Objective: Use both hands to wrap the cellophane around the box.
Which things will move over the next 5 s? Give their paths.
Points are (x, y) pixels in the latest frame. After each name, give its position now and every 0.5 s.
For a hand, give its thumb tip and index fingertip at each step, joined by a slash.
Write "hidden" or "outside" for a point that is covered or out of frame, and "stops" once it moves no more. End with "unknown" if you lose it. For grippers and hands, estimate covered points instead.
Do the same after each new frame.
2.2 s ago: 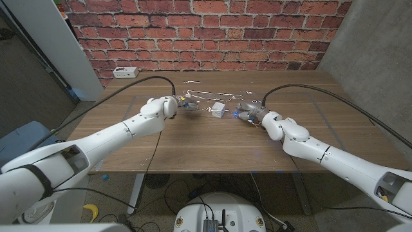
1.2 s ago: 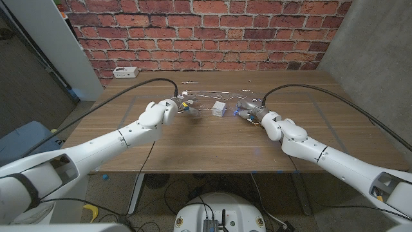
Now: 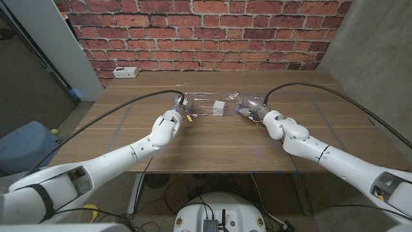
small white box: (219, 108) (219, 107) (220, 107) (220, 108) (221, 108) (222, 106) (224, 105) (228, 104) (235, 105) (238, 105) (240, 105)
clear cellophane sheet: (215, 100) (216, 100) (217, 100) (221, 99) (226, 98) (229, 97) (233, 96) (237, 95) (241, 95) (244, 97) (247, 98)
left hand: (192, 111)/(192, 103) (191, 103)/(189, 93) (196, 91)/(195, 78) (204, 87)/(206, 74) (215, 85)/(219, 72) (223, 85)/(228, 74) (231, 86)/(237, 76) (238, 88)/(244, 79) (242, 90)/(247, 83) (244, 90)/(248, 84) (247, 89)/(251, 82)
right hand: (237, 110)/(238, 104) (237, 111)/(239, 104) (237, 111)/(238, 106) (237, 113)/(239, 107) (238, 115)/(239, 108) (238, 117)/(240, 109) (239, 119)/(240, 110) (240, 118)/(242, 110) (249, 112)/(248, 105) (264, 104)/(264, 97) (273, 98)/(279, 84)

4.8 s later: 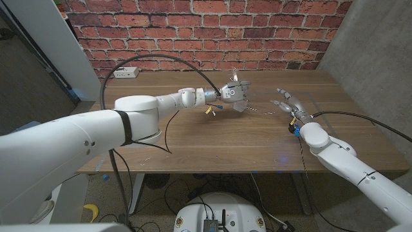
left hand: (246, 90)/(250, 83) (248, 88)/(252, 80) (250, 87)/(255, 79) (253, 88)/(260, 80) (254, 87)/(259, 80) (252, 87)/(256, 79) (252, 86)/(256, 79) (252, 86)/(257, 79) (253, 87)/(257, 79) (253, 90)/(260, 78) (253, 95)/(262, 75)
right hand: (271, 101)/(278, 90) (276, 93)/(280, 75) (268, 88)/(268, 68) (263, 83)/(256, 65) (257, 83)/(248, 64) (254, 83)/(244, 68) (253, 82)/(244, 68) (252, 82)/(246, 73) (253, 82)/(247, 71) (255, 82)/(250, 72) (260, 84)/(257, 75)

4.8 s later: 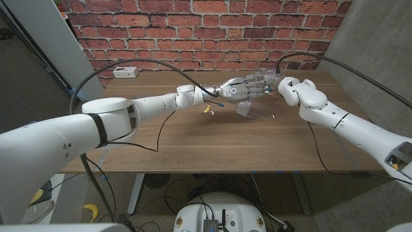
clear cellophane sheet: (250, 103) (246, 105) (243, 106) stops
left hand: (253, 95)/(263, 76) (253, 94)/(259, 74) (250, 92)/(253, 73) (241, 88)/(241, 71) (232, 94)/(230, 77) (227, 102)/(223, 88) (222, 109)/(220, 98) (215, 113)/(217, 104) (211, 115)/(214, 103) (212, 107)/(213, 92) (217, 94)/(216, 79)
right hand: (259, 84)/(255, 75) (262, 86)/(260, 75) (264, 86)/(262, 77) (262, 86)/(262, 80) (260, 91)/(263, 83) (259, 96)/(264, 88) (259, 103)/(263, 92) (260, 109)/(264, 96) (264, 114)/(266, 103) (266, 116)/(268, 108) (267, 117)/(269, 108)

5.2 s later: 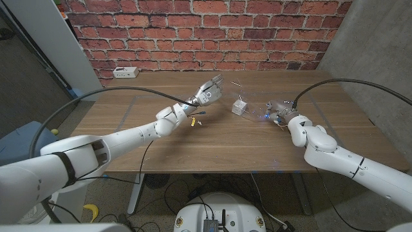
small white box: (239, 108) (239, 108) (241, 108) (243, 106) (243, 106) (245, 107) (248, 109) hidden hidden hidden hidden
clear cellophane sheet: (243, 102) (248, 102) (252, 102) (254, 100) (256, 99) (259, 97) (262, 95) (266, 95) (268, 96) stops
left hand: (220, 90)/(221, 77) (235, 91)/(240, 81) (243, 92)/(248, 84) (250, 88)/(255, 80) (258, 93)/(264, 85) (265, 99)/(272, 92) (271, 108)/(277, 100) (273, 112)/(280, 105) (274, 114)/(281, 108) (274, 116)/(281, 110) (275, 117)/(283, 111)
right hand: (266, 117)/(268, 108) (265, 119)/(267, 110) (265, 122)/(268, 113) (266, 123)/(268, 114) (266, 123)/(268, 114) (268, 124)/(271, 116) (271, 129)/(271, 120) (276, 132)/(293, 119) (305, 138)/(309, 128) (309, 113)/(307, 102) (298, 94)/(293, 88)

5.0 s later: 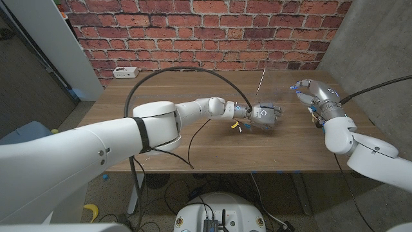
clear cellophane sheet: (271, 97) (272, 97) (273, 99) (274, 101) (275, 104) (276, 106) (276, 108) stops
left hand: (276, 117)/(283, 111) (277, 118)/(283, 112) (278, 118)/(284, 112) (278, 119)/(283, 112) (278, 118)/(282, 111) (278, 119)/(283, 112) (279, 124)/(284, 116) (281, 133)/(286, 128) (281, 138)/(286, 134) (278, 133)/(280, 128) (262, 108)/(262, 100)
right hand: (297, 93)/(292, 88) (286, 89)/(276, 87) (279, 96)/(268, 94) (278, 101)/(268, 99) (279, 102)/(270, 99) (279, 103)/(273, 99) (280, 105)/(275, 101) (281, 107)/(277, 103) (281, 108)/(277, 104) (281, 109)/(279, 105) (281, 111)/(280, 106)

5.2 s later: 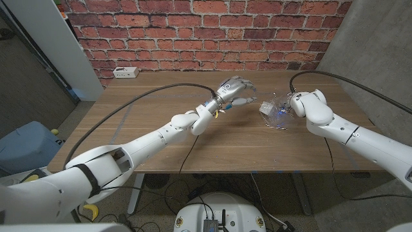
left hand: (256, 99)/(256, 90) (256, 98)/(256, 85) (259, 105)/(262, 93) (265, 109)/(270, 101) (268, 111)/(276, 105) (273, 116)/(279, 110) (271, 112)/(276, 106) (271, 113)/(276, 107) (269, 110)/(275, 105) (266, 98)/(270, 93) (263, 86)/(265, 81)
right hand: (281, 111)/(280, 106) (281, 111)/(280, 106) (281, 111)/(280, 106) (280, 113)/(280, 107) (280, 113)/(279, 108) (278, 115)/(277, 109) (279, 111)/(275, 107) (285, 105)/(276, 101) (287, 99)/(281, 91) (288, 92)/(284, 83) (290, 86)/(287, 77)

